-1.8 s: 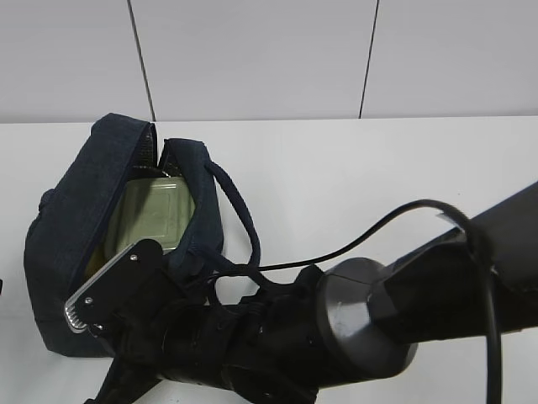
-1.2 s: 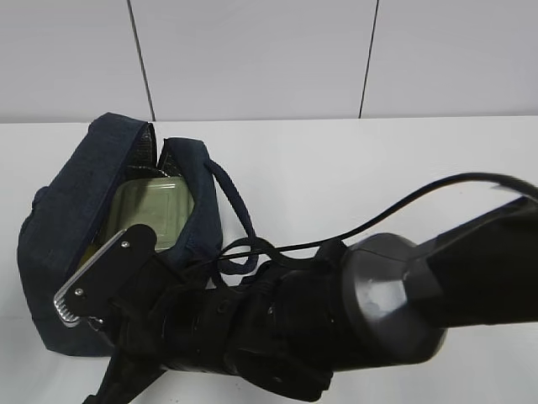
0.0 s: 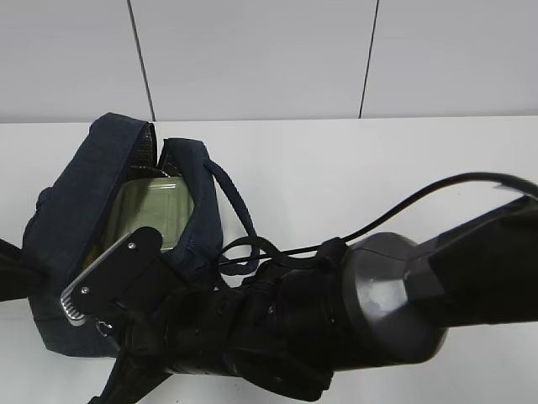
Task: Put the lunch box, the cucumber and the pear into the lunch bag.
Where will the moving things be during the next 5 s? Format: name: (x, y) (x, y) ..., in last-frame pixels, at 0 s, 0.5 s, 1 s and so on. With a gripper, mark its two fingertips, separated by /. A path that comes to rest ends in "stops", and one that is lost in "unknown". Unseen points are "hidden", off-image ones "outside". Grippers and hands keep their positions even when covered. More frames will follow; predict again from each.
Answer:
robot's left gripper: (19, 262)/(36, 280) (45, 277)/(46, 278) (45, 271)/(46, 271) (45, 270)/(46, 271) (46, 269)/(47, 270) (51, 263)/(52, 263) stops
robot's right gripper: (119, 342)/(119, 342) (115, 333)/(115, 333) (90, 306)/(90, 306) (76, 288)/(76, 288) (77, 245)/(77, 245) (103, 217)/(103, 217) (114, 156)/(114, 156) (153, 112)/(153, 112) (161, 103)/(161, 103) (173, 99)/(173, 99) (195, 115)/(195, 115)

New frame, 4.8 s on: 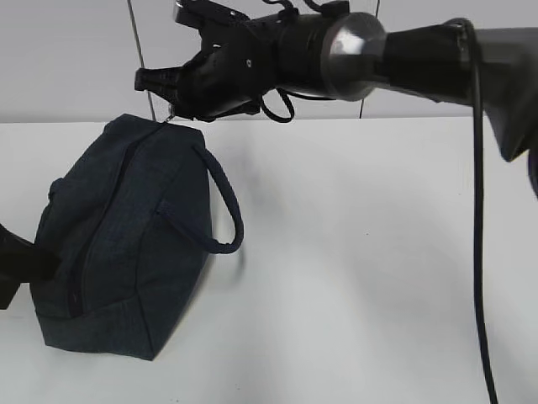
robot's left gripper: (51, 266)/(52, 266) (51, 259)/(52, 259) (50, 259)/(52, 260) (41, 257)/(62, 275) outside/(25, 294) outside outside outside outside outside outside
robot's right gripper: (184, 105)/(184, 105) (205, 131)/(205, 131) (204, 130)/(207, 131) (189, 126)/(223, 130) (194, 120)/(230, 118) (221, 97)/(255, 91) (259, 112)/(292, 102) (318, 53)/(359, 41) (484, 184)/(535, 167) outside outside

